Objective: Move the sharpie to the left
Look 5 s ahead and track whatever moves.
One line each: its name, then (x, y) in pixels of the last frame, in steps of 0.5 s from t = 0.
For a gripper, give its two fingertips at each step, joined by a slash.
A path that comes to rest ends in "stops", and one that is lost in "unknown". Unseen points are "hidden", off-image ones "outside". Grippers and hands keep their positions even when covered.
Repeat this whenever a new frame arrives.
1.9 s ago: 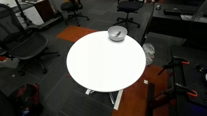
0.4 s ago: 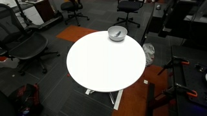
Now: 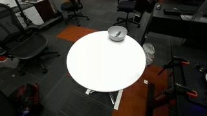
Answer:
gripper: (147, 12)/(137, 21) (139, 6)/(123, 11) (136, 3)/(119, 3) (135, 3)/(119, 1) (133, 8)/(119, 3) (131, 14)/(120, 10) (129, 22)/(118, 17) (127, 27)/(117, 23) (124, 31)/(115, 27) (123, 33)/(114, 29) (122, 34)/(113, 31)

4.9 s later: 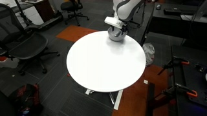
teal sharpie marker: (117, 34) (117, 34) (117, 34) (117, 34) (115, 32) (114, 25) (118, 18) (129, 18) (137, 27) (140, 37) (139, 44)
gripper: (122, 34)/(114, 31) (121, 35)/(113, 32) (121, 38)/(114, 36) (118, 37)/(116, 36) (117, 34)/(115, 33) (115, 24)/(113, 24) (118, 17)/(116, 17) (131, 17)/(128, 17) (141, 26)/(138, 26) (140, 36)/(137, 36) (139, 44)/(137, 43)

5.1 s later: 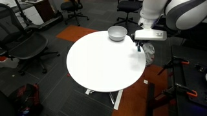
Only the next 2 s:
teal sharpie marker: (138, 45) (135, 50) (131, 52) (128, 54) (128, 54)
gripper: (139, 45)/(136, 45) (136, 50)/(134, 50) (133, 52)/(130, 51) (135, 50)/(126, 48) (137, 43)/(124, 42)

